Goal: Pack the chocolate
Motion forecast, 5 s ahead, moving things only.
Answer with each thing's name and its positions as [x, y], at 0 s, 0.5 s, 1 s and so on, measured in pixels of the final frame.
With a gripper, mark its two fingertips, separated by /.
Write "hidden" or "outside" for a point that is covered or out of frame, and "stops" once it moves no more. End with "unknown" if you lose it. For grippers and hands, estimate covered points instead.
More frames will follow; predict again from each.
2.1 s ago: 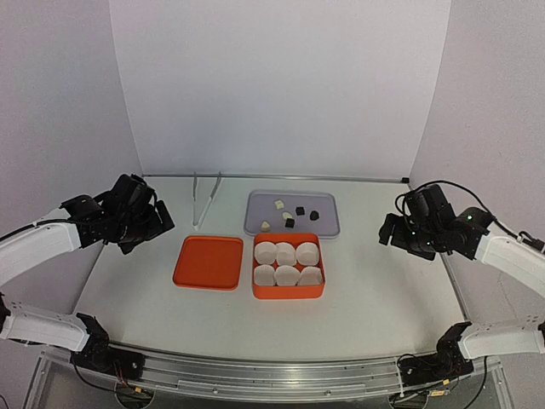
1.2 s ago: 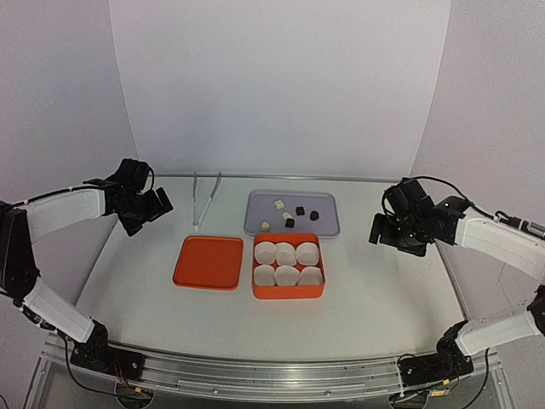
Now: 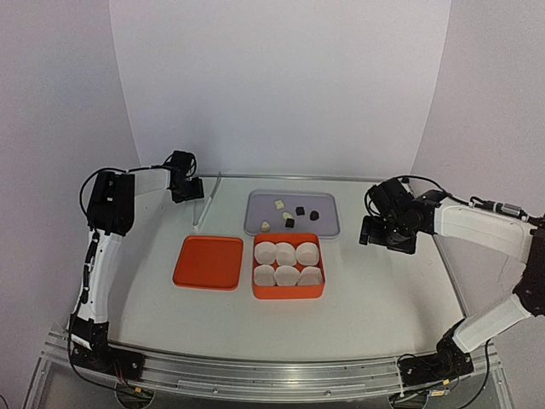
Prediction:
metal tongs with white handle: [204, 201] [204, 200] [205, 177] [216, 151] [235, 151] [235, 155] [229, 158] [230, 161] [239, 168] [295, 165] [349, 196]
robot's left gripper: [186, 197]/[201, 194] [191, 192]/[195, 191] [193, 172]/[194, 172] [238, 149]/[238, 148] [241, 132]/[241, 131] [242, 136]/[242, 136] [231, 137]/[231, 136] [231, 138]/[231, 137] [235, 154]/[240, 138] [200, 159]/[218, 135] [184, 185]/[216, 172]
robot's right gripper: [365, 237]/[397, 244] [361, 238]/[393, 247] [355, 228]/[386, 237] [267, 227]/[288, 231] [241, 203]/[251, 205] [213, 186]/[220, 192] [211, 180]/[216, 188] [211, 181]/[215, 188] [218, 188]/[223, 193] [281, 180]/[288, 187] [345, 213]/[360, 215]

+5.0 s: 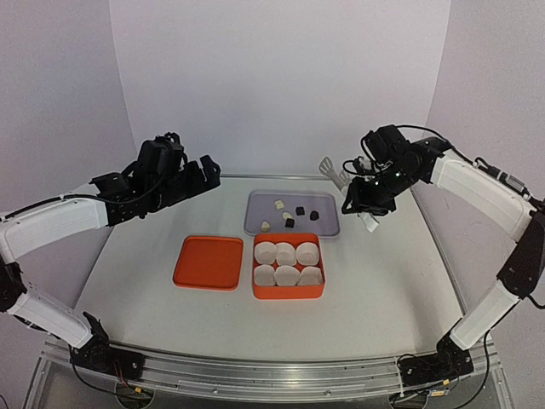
metal tongs with white handle: [348, 193] [345, 209] [335, 218] [335, 220] [335, 221] [334, 221] [333, 216] [340, 211] [341, 243] [338, 260] [342, 272]
round dark chocolate: [314, 216] [314, 216] [314, 216] [314, 216] [314, 216] [314, 216] [313, 216] [312, 206] [304, 238] [298, 257] [306, 271]
robot's left gripper: [185, 184]/[217, 169] [167, 204]/[199, 193] [165, 206]/[196, 195] [166, 207]/[197, 196] [167, 209]/[197, 198] [165, 212]/[196, 200] [163, 211]/[193, 198] [161, 216]/[191, 202] [162, 218]/[191, 204] [163, 222]/[192, 208] [162, 226]/[192, 212]
robot's right gripper: [343, 211]/[357, 213] [348, 225]/[361, 218] [342, 230]/[353, 223] [344, 234]/[352, 227] [346, 233]/[354, 226] [346, 233]/[351, 227] [342, 227]/[347, 221] [348, 225]/[353, 219] [352, 258]/[358, 252] [347, 276]/[353, 270] [352, 287]/[358, 280]

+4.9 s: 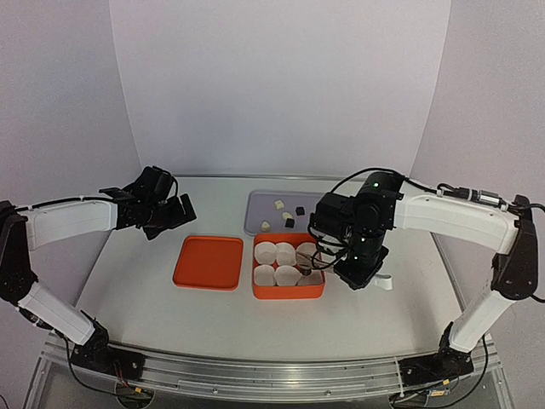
metal tongs with white handle: [342, 272] [343, 274] [343, 276] [342, 276] [338, 262] [334, 211] [322, 212] [320, 215] [318, 221] [319, 220] [323, 219]
round dark chocolate: [305, 270] [308, 274] [310, 277] stops
robot's left gripper: [162, 226]/[192, 212] [163, 226]/[192, 212] [162, 229]/[191, 215] [161, 230]/[191, 217] [166, 229]/[194, 215] [177, 229]/[205, 216] [182, 227]/[210, 216] stops
robot's right gripper: [352, 286]/[358, 280] [354, 290]/[359, 284] [353, 290]/[358, 284] [351, 292]/[359, 282] [347, 279]/[356, 270] [340, 228]/[350, 221] [327, 227]/[336, 220] [326, 231]/[335, 224] [327, 233]/[333, 228] [329, 231]/[335, 227] [336, 223]/[341, 218]

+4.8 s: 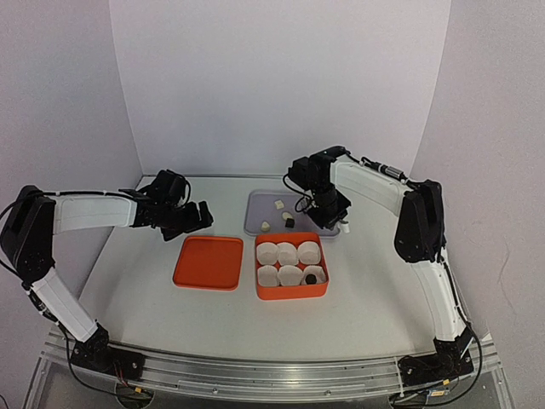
metal tongs with white handle: [323, 214] [324, 226] [327, 246] [330, 266] [328, 274] [327, 277] [325, 278] [324, 262] [319, 229] [312, 215] [311, 221]
square dark chocolate: [303, 210] [293, 221] [287, 241] [288, 264] [290, 275] [290, 279] stops
robot's left gripper: [182, 229]/[211, 219] [180, 229]/[209, 218] [176, 229]/[205, 218] [171, 229]/[200, 217] [170, 233]/[198, 221] [166, 234]/[195, 222] [165, 235]/[193, 222] [164, 233]/[192, 220] [168, 238]/[197, 226] [176, 237]/[205, 226] [177, 238]/[205, 227]
robot's right gripper: [332, 228]/[337, 223] [340, 226]/[345, 220] [340, 264]/[345, 257] [342, 281]/[347, 274] [340, 288]/[345, 282] [339, 291]/[344, 285] [336, 294]/[343, 285] [335, 289]/[342, 281] [324, 231]/[333, 225] [320, 232]/[328, 225] [324, 232]/[333, 224]

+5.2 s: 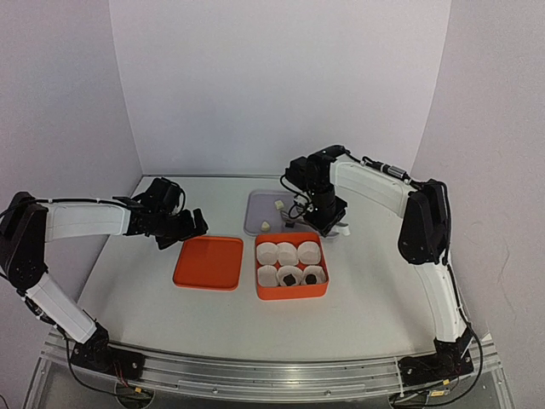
metal tongs with white handle: [313, 223] [311, 223] [312, 221] [315, 218] [317, 217] [320, 208] [331, 213] [338, 232] [340, 244] [339, 254] [338, 262]
round white chocolate: [287, 216] [287, 216] [287, 216] [287, 216] [288, 215] [289, 204] [295, 210] [295, 228] [300, 235] [305, 240] [309, 250]
robot's right gripper: [325, 235]/[333, 226] [322, 235]/[330, 227] [324, 234]/[332, 226] [325, 230]/[330, 225] [327, 228]/[331, 223] [329, 221]/[334, 216] [341, 228]/[346, 224] [351, 245]/[355, 240] [350, 260]/[356, 255] [347, 267]/[353, 262] [345, 276]/[351, 271]

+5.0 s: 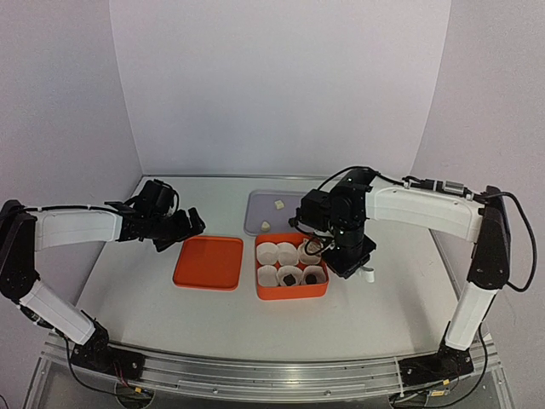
metal tongs with white handle: [338, 262] [336, 263] [330, 255] [322, 212] [317, 220] [319, 221] [327, 209] [324, 223] [323, 242] [321, 258] [312, 269]
square dark chocolate: [293, 222] [293, 222] [293, 222] [293, 222] [293, 222] [293, 221] [299, 207] [290, 220] [288, 239] [286, 254] [272, 267]
robot's right gripper: [345, 276]/[351, 271] [342, 279]/[350, 273] [337, 274]/[347, 266] [330, 228]/[341, 220] [327, 234]/[336, 226] [332, 234]/[338, 227] [336, 228]/[340, 223] [341, 223]/[346, 217] [340, 261]/[345, 254] [336, 273]/[340, 267] [325, 284]/[329, 278]

